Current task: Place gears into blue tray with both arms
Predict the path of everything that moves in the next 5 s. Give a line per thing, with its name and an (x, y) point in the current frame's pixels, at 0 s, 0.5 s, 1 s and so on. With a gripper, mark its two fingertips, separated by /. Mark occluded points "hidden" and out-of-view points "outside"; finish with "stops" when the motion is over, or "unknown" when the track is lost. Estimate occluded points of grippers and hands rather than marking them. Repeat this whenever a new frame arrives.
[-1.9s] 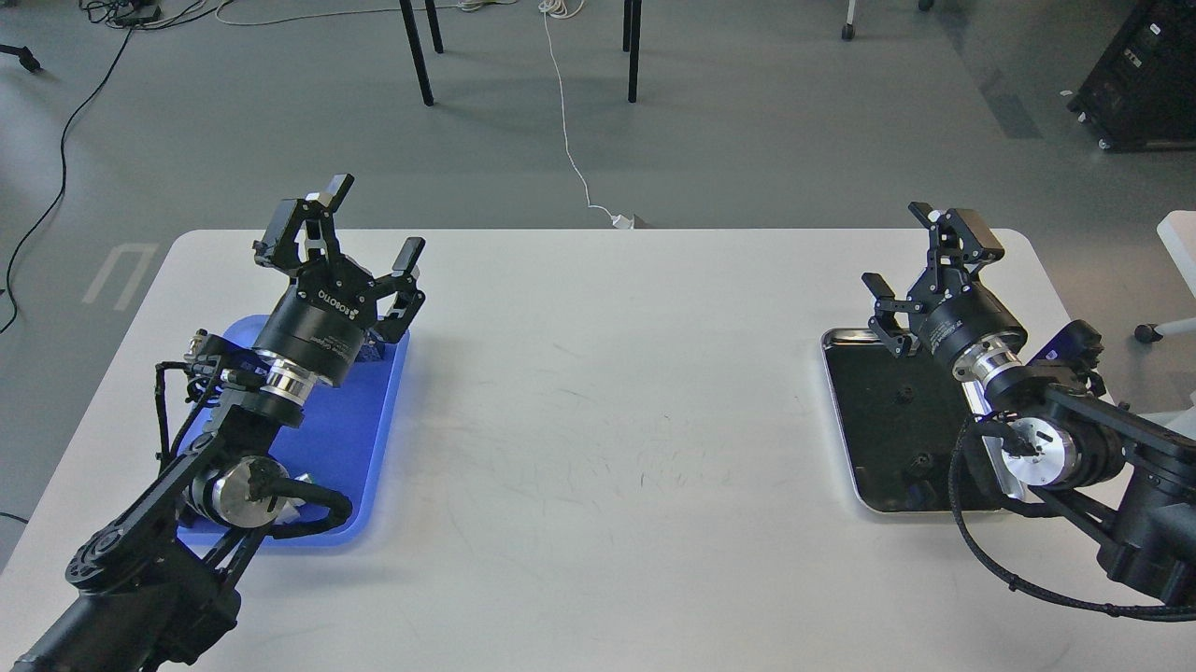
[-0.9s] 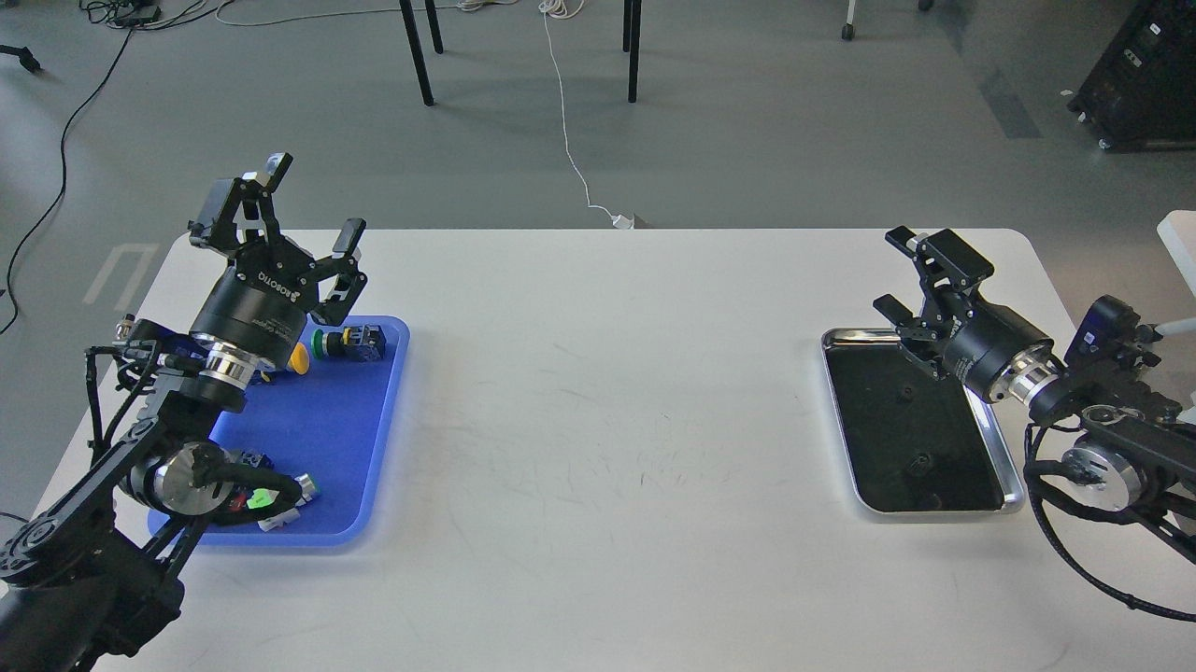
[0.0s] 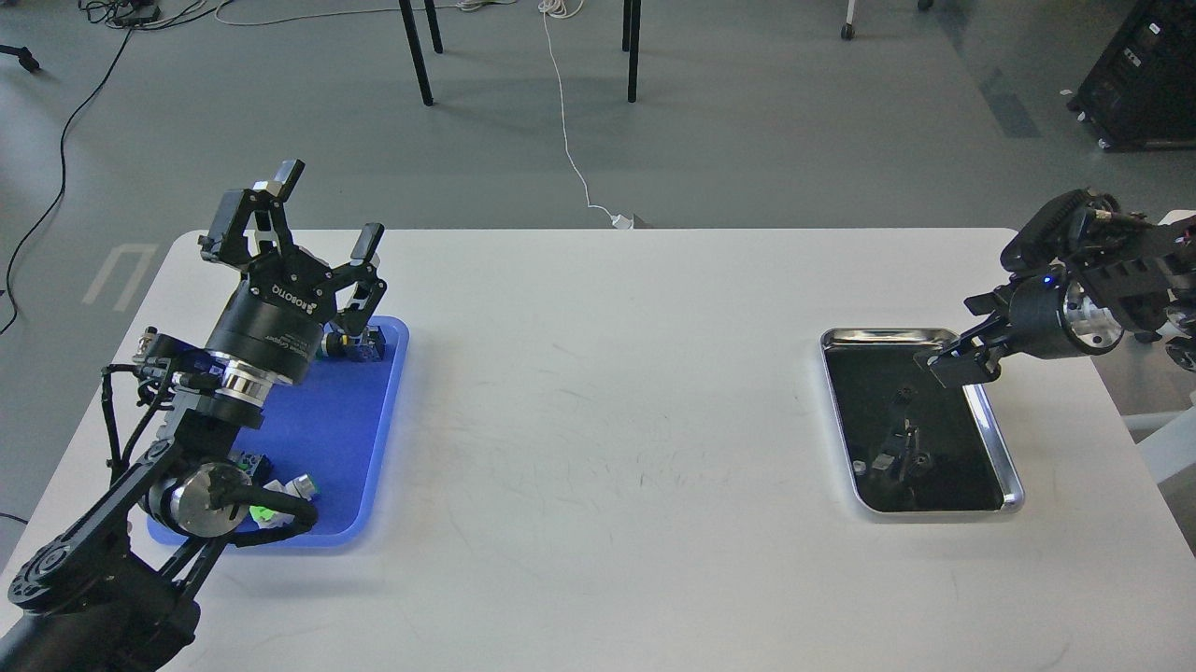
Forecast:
small black gear: (904, 394) (904, 394) (904, 394) (904, 394) (904, 394) (904, 394) (891, 365) (767, 355) (635, 398) (618, 418) (622, 428)
robot's right gripper: (923, 362)/(969, 313) (913, 403)/(944, 360) (911, 412)/(932, 381) (897, 411)/(916, 383) (892, 407)/(906, 389) (898, 409)/(908, 395) (904, 381)/(916, 368) (761, 336)/(773, 323) (612, 418)/(623, 403) (620, 421)/(630, 406) (617, 429)/(629, 414)

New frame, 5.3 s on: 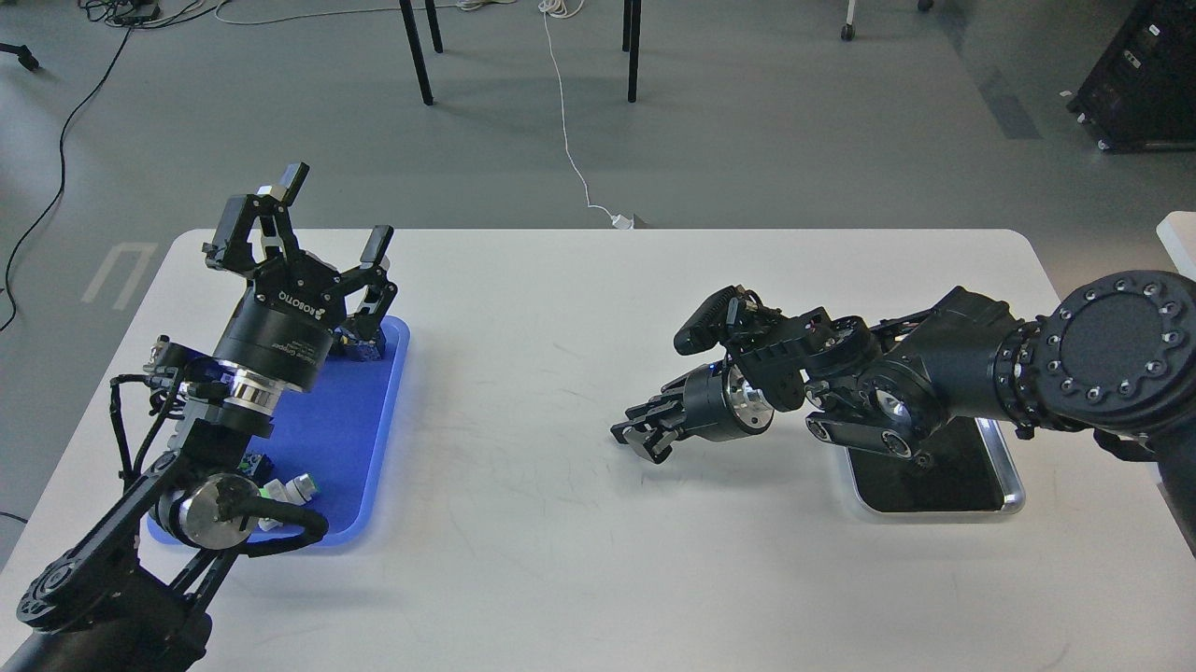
small black gear: (624, 433) (624, 433) (624, 433) (624, 433) hidden (624, 433) (624, 433) (624, 433) (562, 403) (420, 378) (306, 412)
robot's left gripper: (300, 171)/(381, 227) (300, 171)/(381, 227) (305, 170)/(387, 227) (433, 219)/(471, 277) (683, 426)/(641, 381) (655, 438)/(628, 382) (649, 461)/(628, 414) (639, 444)/(634, 434) (617, 392)/(612, 380) (374, 371)/(367, 358) (308, 417)/(299, 403)
robot's right gripper: (617, 440)/(634, 420) (587, 413)/(630, 371) (682, 194)/(716, 222) (911, 162)/(869, 226) (961, 227)/(911, 289) (973, 244)/(923, 305) (977, 240)/(926, 302) (975, 239)/(924, 300) (977, 236)/(925, 297) (969, 236)/(917, 297) (962, 236)/(910, 298)

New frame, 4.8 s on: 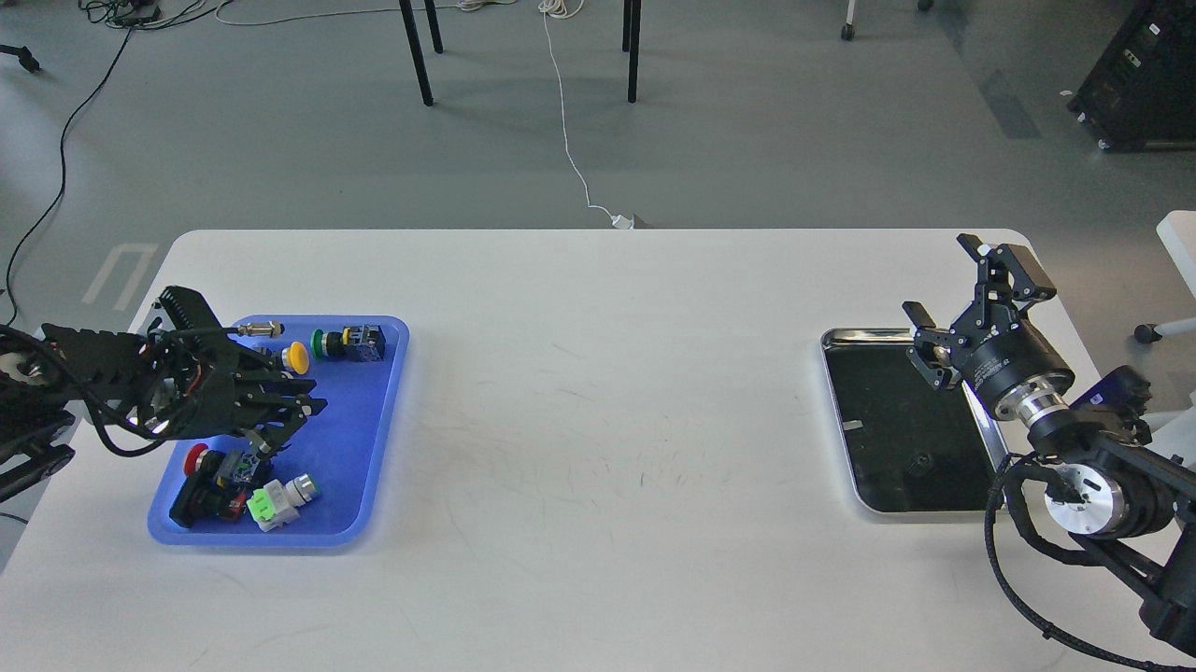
small black gear: (310, 403) (299, 427) stops
robot's left gripper: (321, 407)/(312, 394) (313, 444)/(279, 395) (372, 332)/(327, 277) (482, 156)/(479, 203) (389, 210)/(436, 270) (375, 209)/(432, 268) stops
robot's right gripper: (962, 237)/(910, 298) (962, 235)/(909, 297) (960, 237)/(907, 299) (951, 246)/(899, 307) (916, 231)/(879, 298) (883, 368)/(931, 357) (945, 443)/(979, 398) (924, 459)/(949, 417) (908, 478)/(930, 444) (907, 477)/(917, 460) (912, 477)/(919, 465)

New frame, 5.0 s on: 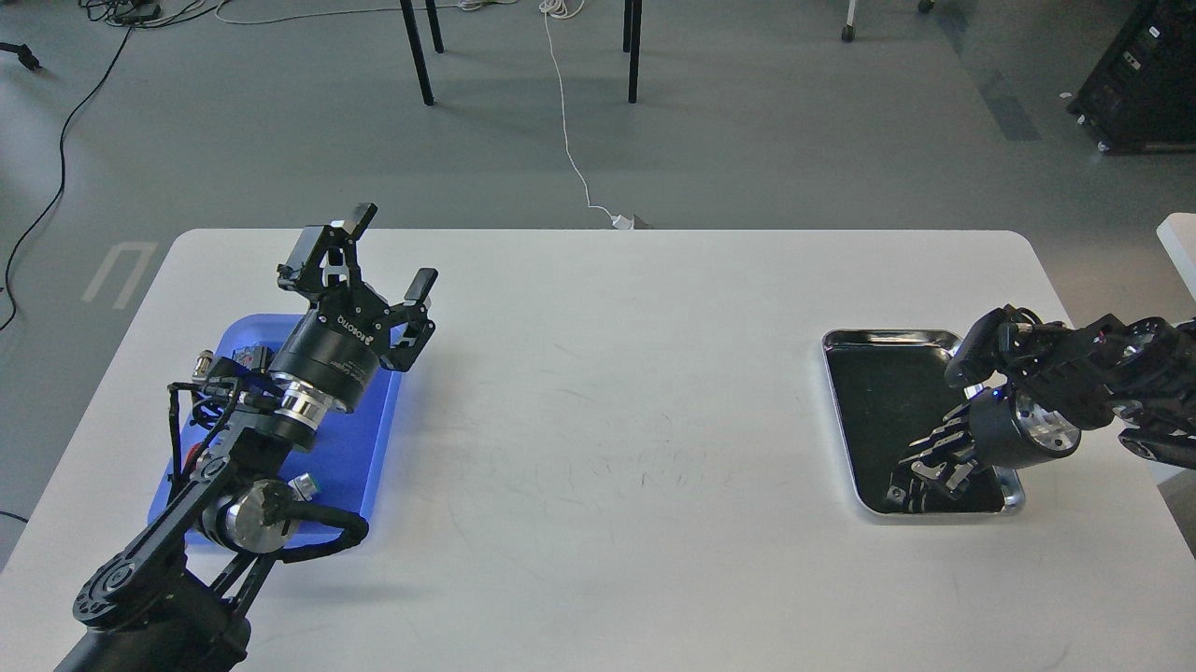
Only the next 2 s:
small black gear: (918, 459) (828, 363) (663, 345) (625, 399) (630, 427)
robot's right gripper: (912, 476)/(919, 464) (825, 371)/(834, 360) (669, 347)/(678, 337) (622, 404)/(631, 393) (629, 435)/(639, 422)

